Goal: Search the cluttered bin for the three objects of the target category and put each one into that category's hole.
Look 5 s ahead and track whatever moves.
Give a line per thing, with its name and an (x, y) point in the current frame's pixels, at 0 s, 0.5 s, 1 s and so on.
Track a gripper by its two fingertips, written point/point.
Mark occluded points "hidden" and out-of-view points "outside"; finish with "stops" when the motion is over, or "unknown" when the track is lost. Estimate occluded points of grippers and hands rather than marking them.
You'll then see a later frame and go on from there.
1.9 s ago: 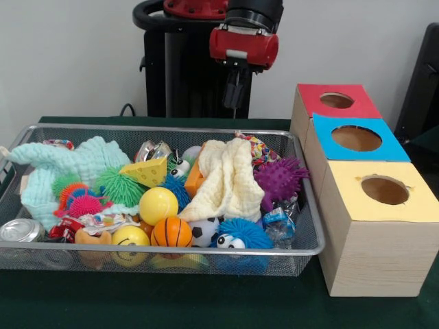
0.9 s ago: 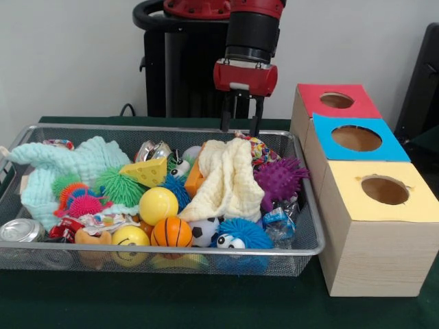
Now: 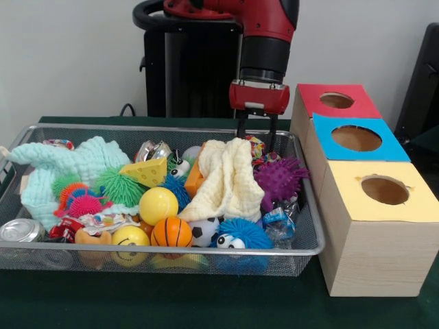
orange toy building block: (200, 172) (200, 172) (200, 172) (200, 172) (200, 172) (200, 172) (200, 172) (200, 171) (209, 171) (214, 171) (216, 164)
gripper: (262, 149)/(240, 146) (263, 156)/(242, 152) (263, 158)/(242, 153) (260, 152)/(239, 144) (252, 138)/(232, 129) (232, 133)/(212, 124) (210, 140)/(191, 130) (204, 149)/(185, 141) (226, 156)/(207, 149) (239, 157)/(219, 151) (237, 155)/(237, 154)

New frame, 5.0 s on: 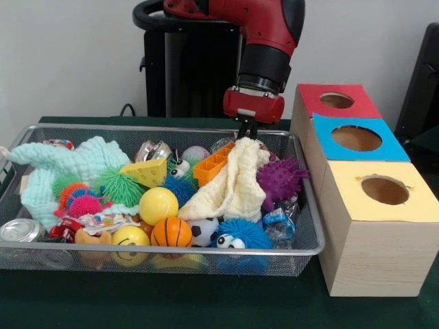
cream cloth: (233, 184) (235, 183) (230, 178) (225, 164) (218, 163) (214, 157) (198, 138) (190, 117) (174, 105) (158, 102) (153, 102)
orange toy building block: (216, 164) (221, 159) (227, 128) (211, 96) (193, 77) (176, 57) (166, 33) (159, 8) hidden hidden hidden
gripper: (237, 155)/(237, 154) (244, 148)/(244, 148) (248, 116)/(248, 116) (232, 86)/(232, 86) (216, 71)/(216, 71) (201, 53)/(201, 53) (193, 27)/(193, 27) (187, 2)/(187, 2) outside outside outside

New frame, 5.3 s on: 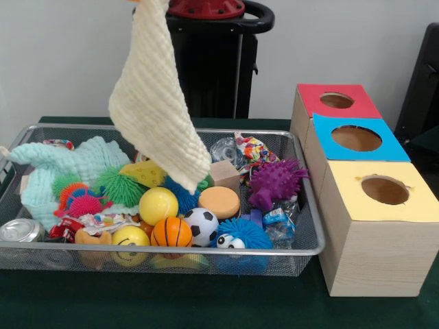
cream cloth: (156, 100) (160, 109) (153, 119) (142, 130) (143, 135) (152, 144) (170, 162) (178, 176) (178, 185) (184, 186) (194, 184)
orange toy building block: (130, 0) (126, 1) (113, 14) (104, 37) (117, 52) (142, 66) (166, 91) (176, 115) (177, 135) (191, 137) (205, 134)
gripper: outside outside (141, 9)/(141, 9) (135, 32)/(135, 32) (144, 45)/(144, 45) (172, 55)/(172, 55) (192, 81)/(192, 81) (202, 108)/(202, 108) (203, 121)/(203, 121) (216, 124)/(216, 124) (227, 119)/(227, 119)

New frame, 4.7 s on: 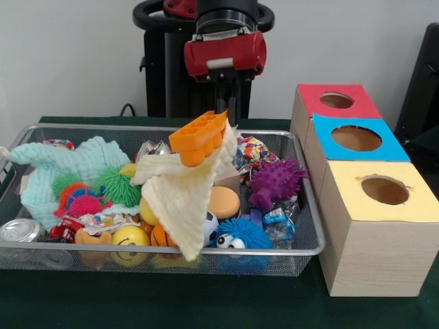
cream cloth: (187, 186) (199, 182) (210, 154) (204, 143) (210, 147) (224, 154) (222, 157) (219, 158) (219, 156) stops
orange toy building block: (199, 137) (209, 132) (178, 92) (173, 77) (206, 86) (255, 120) (252, 136) (237, 134) (223, 130) (208, 119) (202, 122)
gripper: (221, 123)/(221, 123) (231, 116)/(231, 116) (206, 77)/(206, 77) (197, 60)/(197, 60) (230, 70)/(230, 70) (269, 99)/(269, 99) (270, 120)/(270, 120) (257, 119)/(257, 119) (248, 118)/(248, 118) (233, 110)/(233, 110) (230, 106)/(225, 105)

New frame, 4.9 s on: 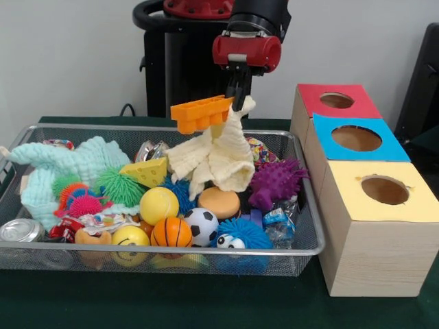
cream cloth: (216, 151) (222, 157) (225, 160) stops
orange toy building block: (201, 113) (207, 155) (210, 180) stops
gripper: (228, 106)/(227, 105) (237, 106)/(214, 104) (235, 101)/(212, 99) (215, 82)/(191, 81) (181, 65)/(158, 64) (177, 77)/(151, 77) (170, 112)/(143, 113) (173, 130)/(143, 131) (184, 149)/(150, 154) (170, 176)/(133, 182) (118, 189)/(82, 195)

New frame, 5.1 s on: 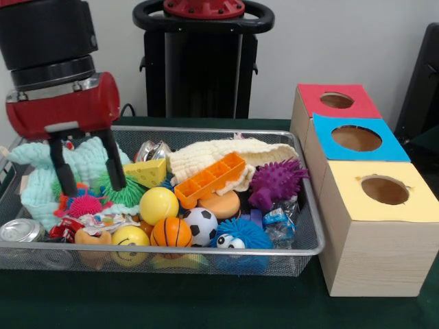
gripper: (108, 191)/(72, 196) (79, 208)/(43, 215) (88, 219)/(54, 226) (87, 219)/(53, 226) (92, 219)/(58, 225) (111, 216)/(78, 223) (122, 217)/(89, 224) (121, 220)/(89, 228) (120, 222)/(88, 230) (115, 225)/(84, 232) (118, 228)/(88, 235)

